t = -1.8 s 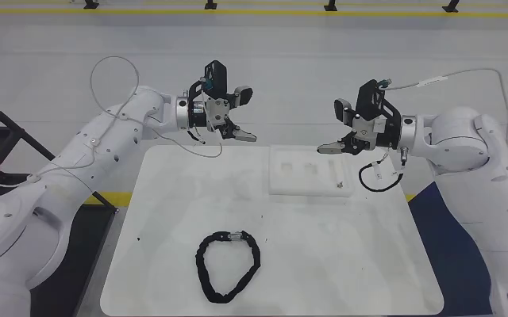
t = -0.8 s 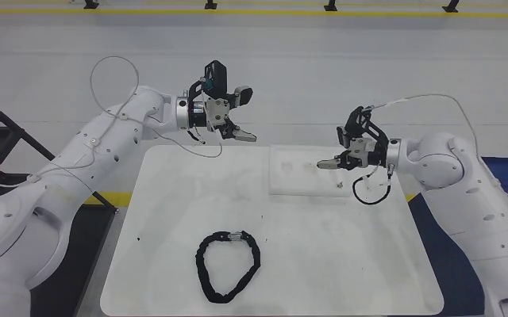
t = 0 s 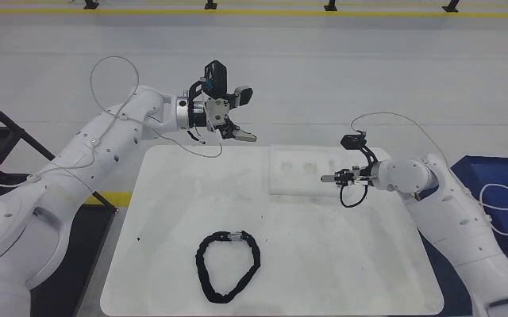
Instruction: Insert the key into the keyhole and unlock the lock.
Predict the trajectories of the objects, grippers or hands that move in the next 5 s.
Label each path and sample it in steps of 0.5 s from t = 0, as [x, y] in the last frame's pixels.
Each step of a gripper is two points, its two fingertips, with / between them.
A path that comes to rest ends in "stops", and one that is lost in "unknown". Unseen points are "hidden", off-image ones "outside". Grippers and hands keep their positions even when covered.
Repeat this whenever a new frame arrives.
small metal key: [340, 185] [340, 185] hidden hidden hidden [337, 185] [337, 181] [325, 180] [325, 173] [333, 163] [333, 163]
left gripper: [252, 90]/[256, 139] [252, 90]/[256, 139] [252, 90]/[256, 139] [252, 90]/[256, 139] [252, 90]/[256, 139] [252, 90]/[256, 139] [252, 90]/[256, 139] [252, 90]/[256, 139] [252, 90]/[256, 139] [251, 93]/[256, 142] [246, 136]/[248, 180]
right gripper: [350, 171]/[321, 179] [349, 171]/[319, 177] [348, 176]/[319, 182] [347, 181]/[318, 186] [343, 183]/[328, 186] [340, 183]/[334, 185] [340, 177]/[336, 179] [330, 177]/[327, 180] [331, 171]/[329, 174] [340, 162]/[338, 166] [340, 162]/[338, 166]

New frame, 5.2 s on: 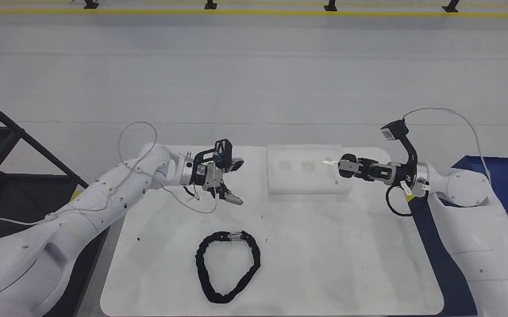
small metal key: [333, 163] [333, 163] [333, 163] [333, 163] [333, 163] [333, 163] [333, 163] [332, 166] [329, 172] stops
black chain lock: [228, 265] [228, 265] [228, 265] [228, 265] [228, 265] [227, 265] [227, 264] [238, 250] [256, 227] [271, 208] [271, 208]
left gripper: [243, 161]/[242, 203] [245, 189]/[240, 230] [244, 191]/[240, 232] [241, 199]/[238, 240] [235, 215]/[229, 254] [237, 221]/[233, 246] [238, 227]/[237, 238] [249, 219]/[248, 224] [265, 202]/[265, 207] [279, 188]/[279, 193] [281, 187]/[281, 191]
right gripper: [340, 162]/[338, 166] [340, 162]/[338, 166] [340, 162]/[338, 166] [340, 162]/[338, 166] [340, 162]/[338, 166] [340, 162]/[338, 166] [340, 162]/[338, 166] [338, 165]/[336, 168] [335, 170]/[333, 173] stops

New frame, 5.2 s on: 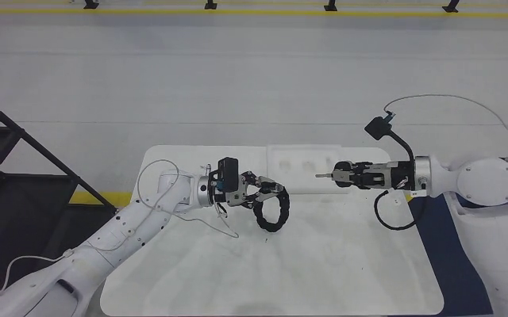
small metal key: [328, 175] [323, 183] [319, 186] [315, 185] [314, 186] [313, 187] [312, 188] [311, 188] [310, 188] [311, 189] [314, 190]
black chain lock: [271, 208] [284, 210] [291, 209] [293, 205] [292, 203] [291, 204] [291, 204] [292, 204] [294, 205] [293, 208] [291, 214]
left gripper: [282, 186]/[282, 190] [296, 192]/[296, 196] [304, 187]/[304, 191] [306, 186]/[306, 190] [306, 185]/[306, 189] [306, 185]/[306, 189] [306, 185]/[306, 189] [308, 186]/[308, 190] [310, 186]/[309, 190] [309, 187]/[308, 193] [308, 188]/[306, 197]
right gripper: [333, 173]/[332, 176] [328, 180]/[326, 183] [323, 183]/[321, 186] [319, 182]/[317, 185] [318, 183]/[316, 186] [317, 183]/[315, 187] [316, 184]/[314, 187] [315, 184]/[314, 187] [314, 185]/[312, 188] [318, 178]/[312, 194] [326, 166]/[312, 203]

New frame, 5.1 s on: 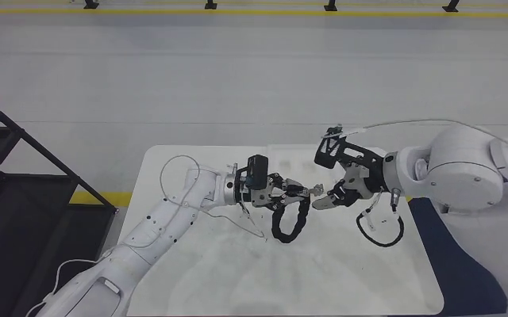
small metal key: [314, 190] [313, 190] [311, 190] [309, 192] [306, 194] [307, 195] [309, 196] [310, 207] [307, 230] [304, 249] [305, 249]
black chain lock: [291, 215] [287, 214] [284, 212] [284, 213] [283, 214] [286, 217] [290, 221] [291, 226] [287, 233] [283, 239] [283, 241]
left gripper: [307, 189]/[306, 197] [304, 187]/[303, 197] [302, 185]/[301, 196] [301, 187]/[300, 198] [301, 189]/[300, 200] [301, 190]/[300, 202] [303, 192]/[301, 203] [301, 201]/[299, 213] [295, 221]/[294, 233] [288, 226]/[287, 242] [275, 169]/[276, 202]
right gripper: [328, 164]/[312, 205] [327, 167]/[312, 210] [326, 170]/[311, 215] [317, 178]/[308, 207] [308, 185]/[305, 200] [305, 190]/[305, 197] [307, 192]/[307, 198] [314, 189]/[310, 200] [327, 176]/[316, 204] [337, 161]/[320, 204] [334, 143]/[320, 189]

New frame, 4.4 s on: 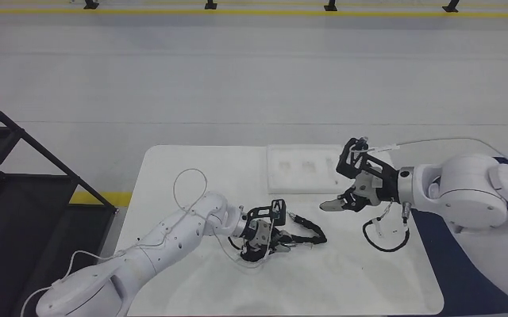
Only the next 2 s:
left gripper: [291, 237]/[290, 250] [277, 181]/[278, 210] [264, 124]/[267, 170] [258, 99]/[262, 148] [253, 84]/[259, 135]
right gripper: [338, 165]/[320, 207] [335, 147]/[320, 192] [331, 128]/[321, 178] [337, 112]/[328, 162] [344, 101]/[333, 151]

